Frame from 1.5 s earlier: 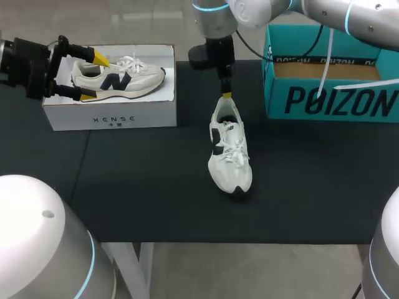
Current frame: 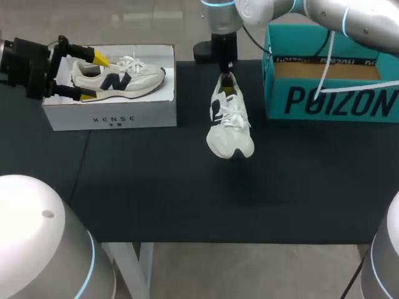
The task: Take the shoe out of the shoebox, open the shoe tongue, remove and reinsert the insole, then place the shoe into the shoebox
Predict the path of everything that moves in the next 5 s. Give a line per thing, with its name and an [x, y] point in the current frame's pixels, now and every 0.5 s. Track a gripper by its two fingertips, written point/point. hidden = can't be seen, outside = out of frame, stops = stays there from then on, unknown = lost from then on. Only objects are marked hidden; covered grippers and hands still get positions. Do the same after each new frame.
white sneaker with black logo: [230, 120] [231, 107] [231, 95] [234, 62] [245, 44] [257, 30] [269, 16] [292, 19] [314, 25] [337, 36] [337, 57]
robot's right gripper: [229, 93]/[229, 90] [225, 62]/[225, 59] [226, 55]/[225, 52] [245, 20]/[247, 17] [285, 11]/[288, 8] [287, 8]/[290, 6] outside [343, 6]/[347, 5] [367, 18]/[371, 17] [384, 30]/[389, 30] [384, 53]/[389, 52]

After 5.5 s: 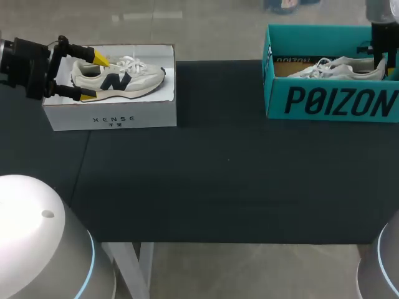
robot's left gripper: [107, 66]/[97, 94] [107, 66]/[97, 94] [107, 66]/[97, 94] [107, 66]/[97, 94] [107, 66]/[97, 94] [94, 60]/[73, 78] [92, 50]/[66, 64] [94, 56]/[65, 68] [83, 61]/[54, 66] [82, 65]/[55, 65] [92, 64]/[65, 64]
robot's right gripper: [382, 75]/[386, 75] [380, 84]/[384, 83] [372, 76]/[391, 75] [360, 50]/[390, 48] [367, 52]/[398, 46] stops

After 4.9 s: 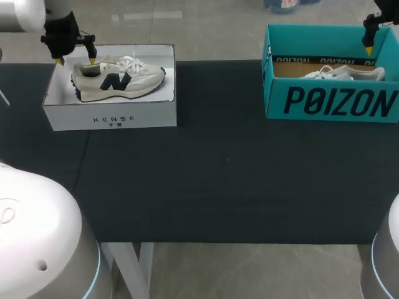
white sneaker with black logo: [117, 79] [117, 79] [117, 79] [117, 79] [117, 79] [118, 76] [117, 62] [116, 57] [123, 65] [162, 98] [200, 131]
robot's left gripper: [91, 63]/[64, 64] [94, 67]/[68, 68] [92, 71]/[66, 72] [89, 77]/[67, 78] [85, 82]/[70, 82] [79, 83]/[74, 83] [78, 69]/[74, 69] [69, 64]/[64, 64] [68, 71]/[63, 71] [100, 108]/[95, 108] [142, 133]/[137, 133]

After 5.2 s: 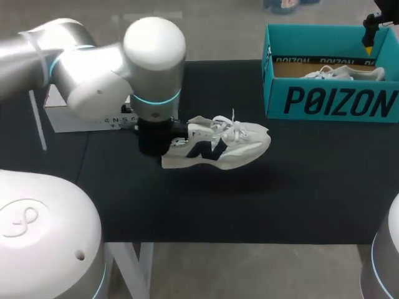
white sneaker with black logo: [216, 143] [228, 161] [230, 170] stops
robot's left gripper: [155, 144]/[150, 144] [173, 161]/[168, 160] [180, 170]/[172, 169] [193, 148]/[163, 155] [185, 137]/[158, 153] [173, 131]/[152, 153] [162, 134]/[154, 161] [168, 142]/[167, 168] [168, 148]/[167, 173] [176, 156]/[177, 181] [188, 161]/[189, 186]

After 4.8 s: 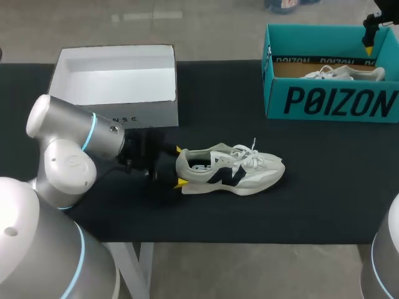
robot's left gripper: [184, 159]/[186, 183] [191, 164]/[192, 188] [195, 166]/[196, 187] stops
robot's right gripper: [369, 54]/[398, 48] [369, 54]/outside [369, 54]/[398, 48] [363, 53]/[396, 49] [331, 61]/[365, 61] [290, 94]/[325, 93] [261, 119]/[296, 114] [239, 133]/[274, 127] [225, 134]/[259, 133] [205, 149]/[239, 151] [207, 165]/[239, 165]

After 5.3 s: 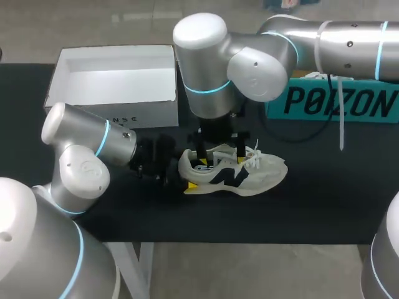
robot's right gripper: [208, 164]/[237, 163] [220, 156]/[232, 155] [245, 151]/[246, 151] [274, 152]/[275, 152] [274, 161]/[275, 161] [250, 142]/[275, 142] [214, 134]/[244, 122] [202, 150]/[222, 130] [213, 144]/[215, 138] [217, 152]/[217, 152] [226, 159]/[226, 159]

